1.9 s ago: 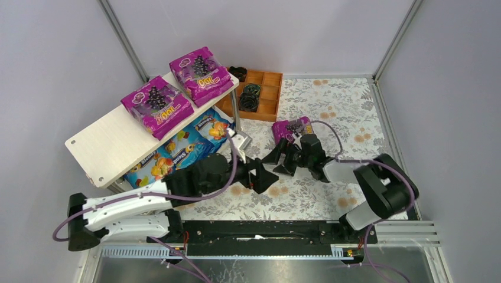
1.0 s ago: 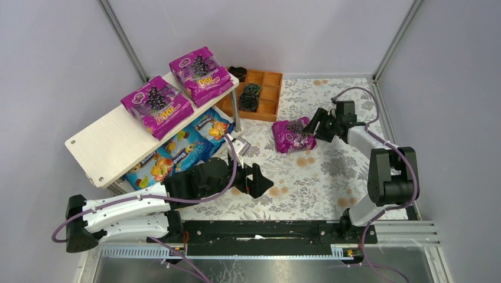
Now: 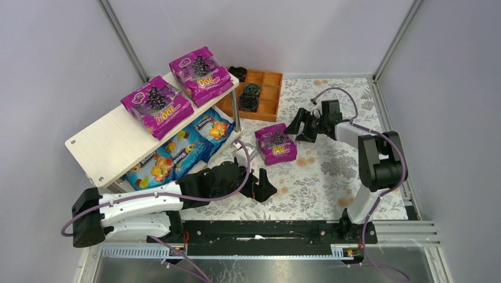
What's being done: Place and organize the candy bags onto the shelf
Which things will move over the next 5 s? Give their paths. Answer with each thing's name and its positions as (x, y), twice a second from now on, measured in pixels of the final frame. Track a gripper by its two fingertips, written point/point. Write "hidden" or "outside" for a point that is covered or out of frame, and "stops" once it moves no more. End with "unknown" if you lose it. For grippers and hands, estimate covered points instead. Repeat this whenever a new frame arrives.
purple grape candy bag: (276, 144) (273, 144) (272, 150) (271, 156) (274, 158) (276, 159) (278, 161) (281, 165) (281, 168) (277, 172) (277, 175)
robot's left gripper: (258, 180)/(276, 189) (259, 183)/(277, 192) (251, 170)/(269, 174) (251, 165)/(265, 167) (263, 171)/(272, 172) (271, 174)/(271, 174) (277, 169)/(277, 169) (282, 172)/(282, 172) (282, 175)/(282, 175) (274, 181)/(274, 181) (272, 184)/(272, 184)
robot's right gripper: (284, 132)/(295, 138) (282, 142)/(284, 144) (282, 156)/(283, 157) (283, 152)/(291, 155) (282, 158)/(292, 162) (288, 162)/(301, 168) (288, 163)/(294, 175) (283, 159)/(285, 176) (281, 155)/(279, 171) (276, 164)/(277, 177) (277, 170)/(278, 178)

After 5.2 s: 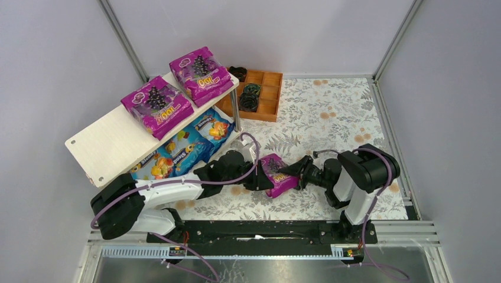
purple grape candy bag: (278, 175) (278, 169) (267, 120) (198, 108) (135, 119) (120, 131) (110, 130) (110, 130) (111, 129) (117, 130) (121, 132)
robot's left gripper: (272, 185)/(274, 185) (262, 157)/(276, 168) (231, 118)/(237, 147) (152, 82)/(154, 124) (84, 66)/(98, 92) (70, 80)/(98, 99) (67, 85)/(98, 103) (71, 87)/(103, 107) (75, 86)/(107, 107) (77, 87)/(108, 108) (87, 86)/(117, 106)
robot's right gripper: (278, 170)/(279, 177) (279, 163)/(279, 169) (276, 116)/(277, 118) (193, 99)/(196, 100) (134, 118)/(140, 118) (115, 131)/(123, 130) (107, 129)/(118, 127) (103, 129)/(121, 123) (101, 129)/(121, 120) (110, 98)/(134, 89) (127, 111)/(149, 101)

